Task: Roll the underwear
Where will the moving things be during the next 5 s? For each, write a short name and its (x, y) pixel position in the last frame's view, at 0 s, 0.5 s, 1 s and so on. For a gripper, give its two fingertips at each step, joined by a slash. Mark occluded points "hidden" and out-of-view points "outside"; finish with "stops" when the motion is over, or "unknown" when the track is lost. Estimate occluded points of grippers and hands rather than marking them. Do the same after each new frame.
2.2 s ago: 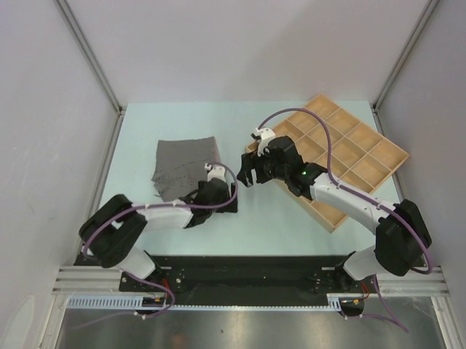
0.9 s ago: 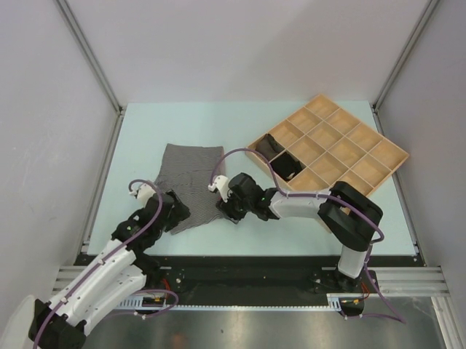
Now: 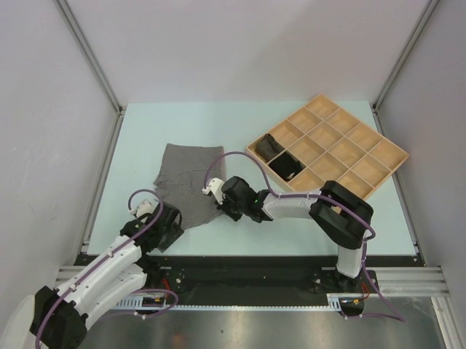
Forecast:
grey striped underwear: (191, 186) (191, 187) (192, 187) (199, 190) (205, 191) (206, 186) (206, 183) (207, 182) stops
robot's left gripper: (170, 241)/(179, 232) (169, 239)/(174, 232) (167, 236)/(170, 231) (170, 228)/(170, 228) (173, 214)/(173, 214) (179, 189)/(179, 189) (183, 162)/(183, 162) (186, 159)/(186, 159) (181, 157)/(181, 157) (183, 151)/(185, 150) (181, 153)/(186, 152)
robot's right gripper: (226, 213)/(226, 212) (228, 214)/(228, 214) (228, 216)/(228, 216) (231, 220)/(232, 220) (235, 229)/(235, 228) (235, 188)/(236, 188) (239, 176)/(240, 176) (244, 174)/(244, 174) (236, 175)/(251, 169) (234, 170)/(248, 164) (232, 164)/(245, 159)

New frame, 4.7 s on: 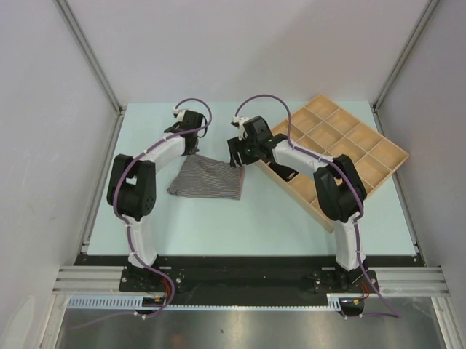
grey striped underwear: (208, 180) (208, 180) (208, 180) (208, 180) (209, 180) (209, 180) (209, 180) (210, 179) (212, 178) (214, 182) (216, 188)
robot's left gripper: (183, 152)/(185, 151) (182, 153)/(186, 152) (183, 155)/(187, 154) (184, 161)/(189, 161) (187, 163)/(191, 162) (188, 162)/(193, 161) (179, 168)/(194, 164) (169, 196)/(187, 189) (174, 194)/(182, 191) (180, 176)/(186, 174) (183, 193)/(198, 188)
robot's right gripper: (232, 164)/(245, 159) (233, 165)/(243, 162) (234, 161)/(238, 159) (237, 164)/(237, 164) (241, 165)/(241, 165) (244, 165)/(244, 165) (244, 167)/(245, 166) (241, 171)/(247, 169) (245, 171)/(245, 171) (248, 196)/(248, 196) (242, 211)/(242, 211)

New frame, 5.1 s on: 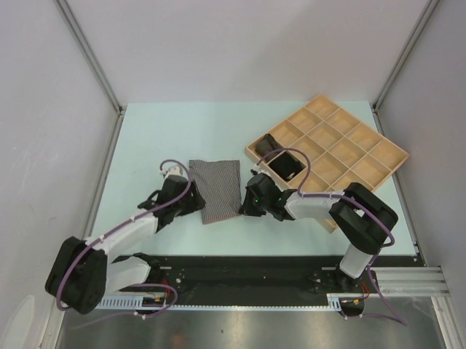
robot's left gripper: (189, 206)/(203, 201) (196, 220)/(204, 215) (202, 217)/(202, 217) stops
robot's right gripper: (241, 212)/(241, 212) (237, 215)/(237, 215) (237, 215)/(237, 215) (241, 215)/(242, 215) (240, 213)/(249, 214) (240, 214)/(240, 214) (239, 211)/(239, 211) (231, 207)/(231, 207) (233, 210)/(233, 210) (240, 213)/(240, 213) (225, 210)/(225, 210)

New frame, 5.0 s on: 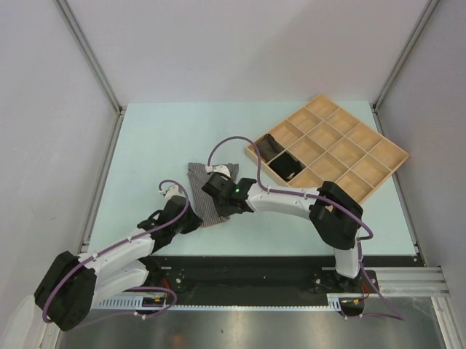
robot's left gripper: (200, 220)/(200, 220) (200, 220)/(200, 220) (200, 220)/(200, 220) (199, 220)/(199, 220) (196, 222)/(200, 220) (192, 228)/(200, 224) (190, 219)/(202, 213) (197, 221)/(206, 217) (202, 218)/(202, 218) stops
robot's right gripper: (223, 211)/(223, 211) (208, 216)/(208, 216) (202, 218)/(202, 218) (199, 215)/(210, 212) (207, 199)/(218, 199) (211, 211)/(222, 212) (212, 219)/(221, 219) (212, 220)/(219, 220) (215, 210)/(228, 208) (202, 169)/(214, 168) (208, 173)/(219, 172)

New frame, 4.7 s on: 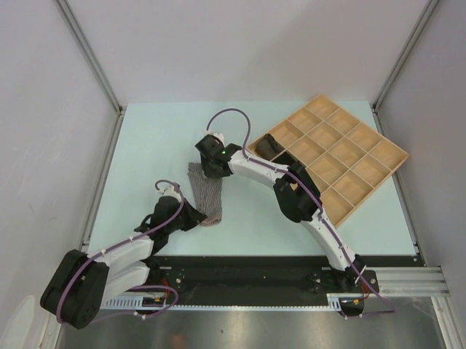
robot's left gripper: (205, 216)/(205, 216) (205, 216)/(205, 216) (205, 216)/(205, 216) (205, 216)/(205, 216) (205, 216)/(205, 216) (203, 218)/(203, 218) (201, 221)/(201, 221) (195, 226)/(200, 223) (192, 228)/(201, 220) (193, 224)/(203, 216) (196, 223)/(197, 221)
robot's right gripper: (208, 176)/(220, 174) (207, 173)/(219, 171) (205, 172)/(215, 171) (209, 172)/(212, 172) (198, 170)/(198, 170) (189, 174)/(200, 172) (194, 158)/(211, 154) (212, 213)/(225, 210) (209, 222)/(223, 218) (206, 226)/(219, 221) (207, 228)/(222, 222)

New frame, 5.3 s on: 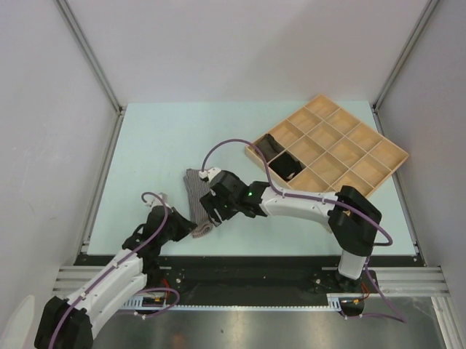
robot's left gripper: (195, 225)/(195, 225) (196, 229)/(196, 229) (198, 234)/(198, 234) (199, 235)/(199, 235) (199, 234)/(199, 234) (199, 234)/(199, 233) (189, 226)/(196, 221) (186, 225)/(193, 221) (189, 219)/(194, 216) (190, 219)/(195, 217) (189, 221)/(198, 216)
robot's right gripper: (211, 220)/(225, 209) (208, 250)/(214, 231) (202, 251)/(205, 230) (204, 255)/(205, 234) (204, 241)/(205, 233) (204, 241)/(204, 241) (209, 241)/(209, 241) (207, 233)/(207, 233) (203, 227)/(203, 227) (204, 222)/(204, 222) (205, 219)/(205, 219)

